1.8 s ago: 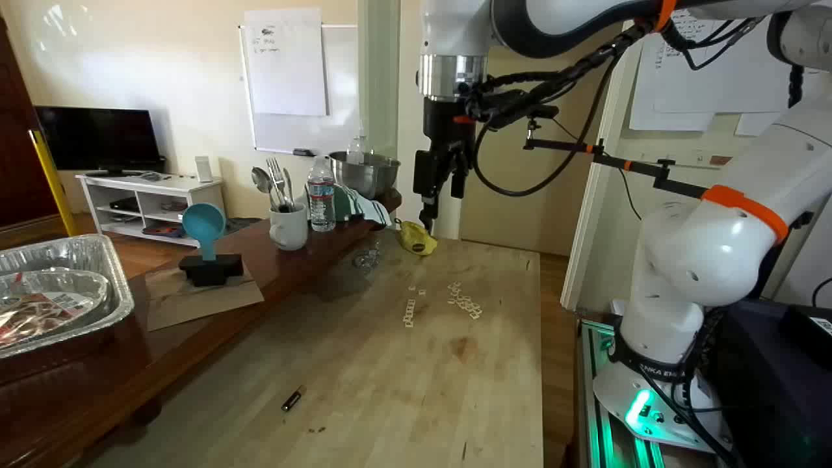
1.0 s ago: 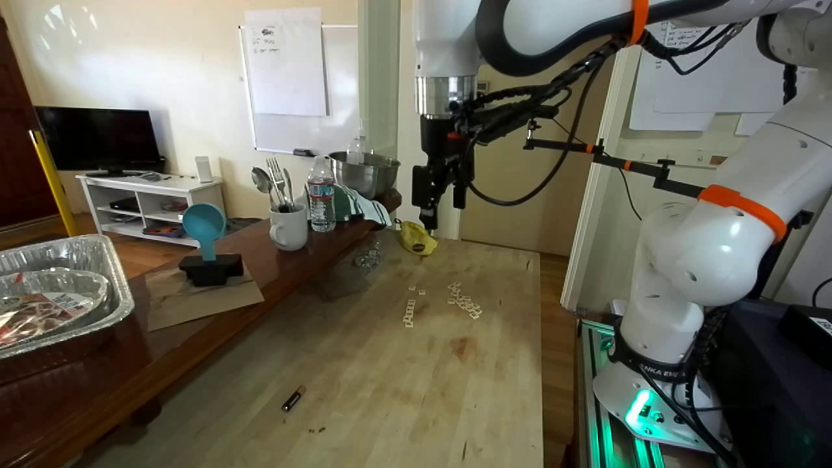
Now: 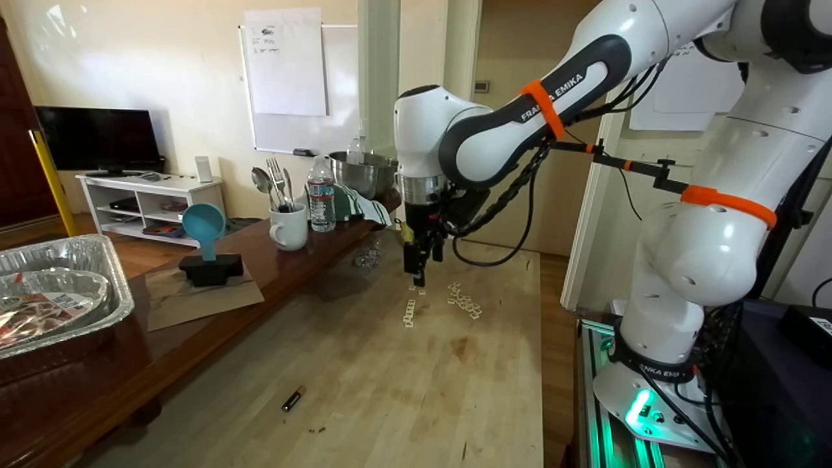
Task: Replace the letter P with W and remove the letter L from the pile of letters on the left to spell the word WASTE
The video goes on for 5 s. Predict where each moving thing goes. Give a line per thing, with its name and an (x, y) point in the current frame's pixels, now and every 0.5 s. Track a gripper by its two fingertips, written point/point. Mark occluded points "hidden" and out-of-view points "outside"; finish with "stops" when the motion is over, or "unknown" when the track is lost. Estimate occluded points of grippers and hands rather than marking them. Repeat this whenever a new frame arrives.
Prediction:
cream letter tile P: (408, 324) (408, 324) (408, 324) (408, 324) (408, 324) (408, 324) (410, 325) (419, 324) (437, 317) (442, 312) (447, 308)
gripper: (437, 260)/(421, 283) (433, 268)/(420, 290) (435, 282)/(426, 306) (426, 310)/(422, 324) (416, 322)/(416, 322) (411, 321)/(411, 321) (411, 325)/(411, 325) (416, 326)/(416, 326) (441, 313)/(441, 313) (455, 304)/(455, 304) (465, 294)/(465, 294)

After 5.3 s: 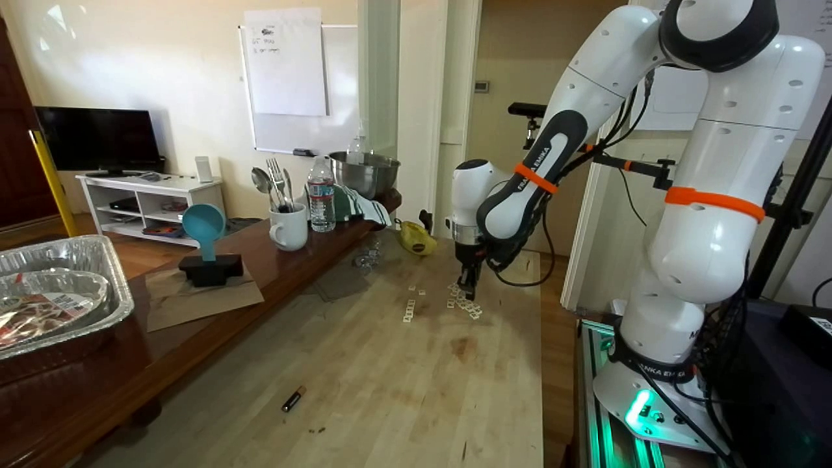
cream letter tile W: (472, 311) (472, 311) (472, 311) (471, 312) (468, 313) (464, 314) (459, 318) (451, 321) (439, 324) (432, 326) (423, 326)
gripper: (470, 298)/(470, 298) (473, 303)/(473, 303) (476, 308)/(476, 308) (475, 309)/(475, 309) (469, 311)/(469, 311) (465, 311)/(465, 311) (461, 315)/(461, 315) (450, 319)/(450, 319) (440, 321)/(440, 321) (432, 323)/(432, 323) (424, 323)/(424, 323)

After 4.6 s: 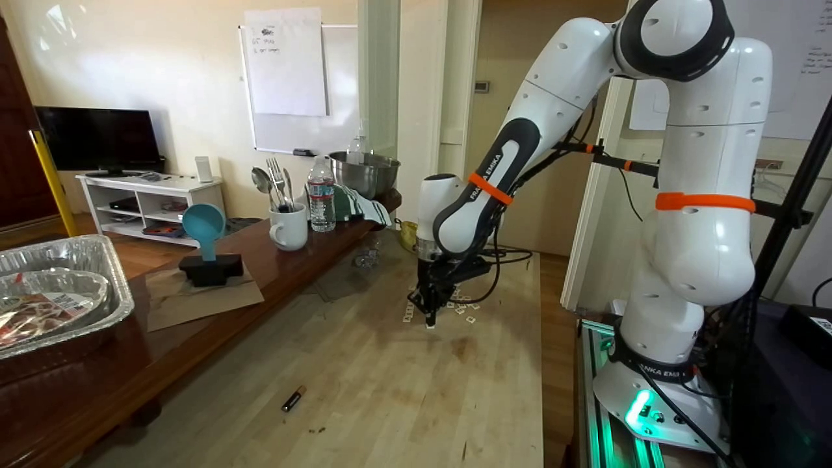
cream letter tile W: (430, 326) (422, 326) (417, 326) (412, 326) (410, 326) stops
gripper: (431, 323)/(430, 323) (422, 323)/(422, 323) (416, 324)/(415, 324) (413, 323)/(413, 323) (412, 322)/(412, 322) (408, 321)/(408, 321) (406, 321)/(406, 321) (401, 310)/(401, 310) (412, 298)/(411, 298) stops

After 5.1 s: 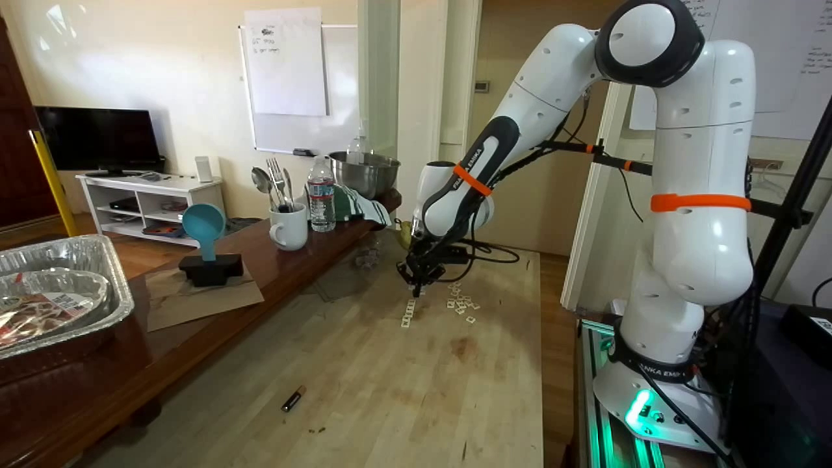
gripper: (416, 295)/(416, 295) (417, 298)/(416, 298) (416, 299)/(416, 299) (418, 299)/(417, 299) (424, 295)/(424, 295) (433, 293)/(433, 293) (436, 292)/(436, 292) (431, 286)/(430, 286) (425, 286)/(425, 286) (425, 291)/(425, 291) (420, 294)/(419, 294)

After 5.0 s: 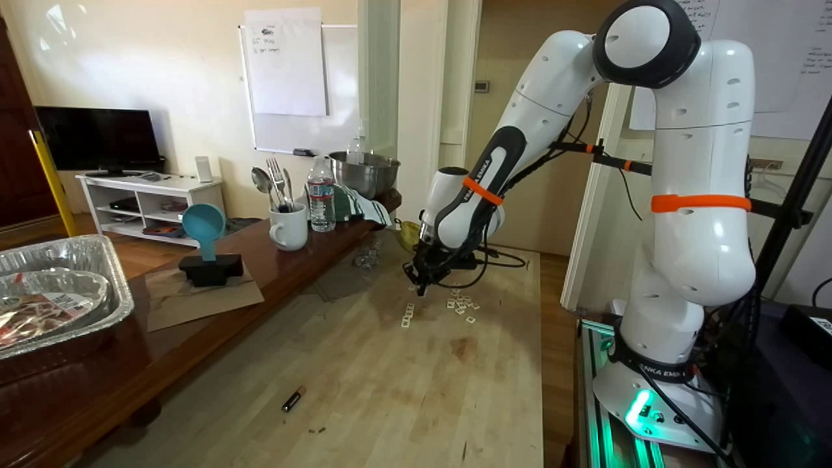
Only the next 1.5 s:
gripper: (420, 294)/(419, 294) (414, 303)/(407, 305) (421, 302)/(401, 312) (421, 296)/(403, 314)

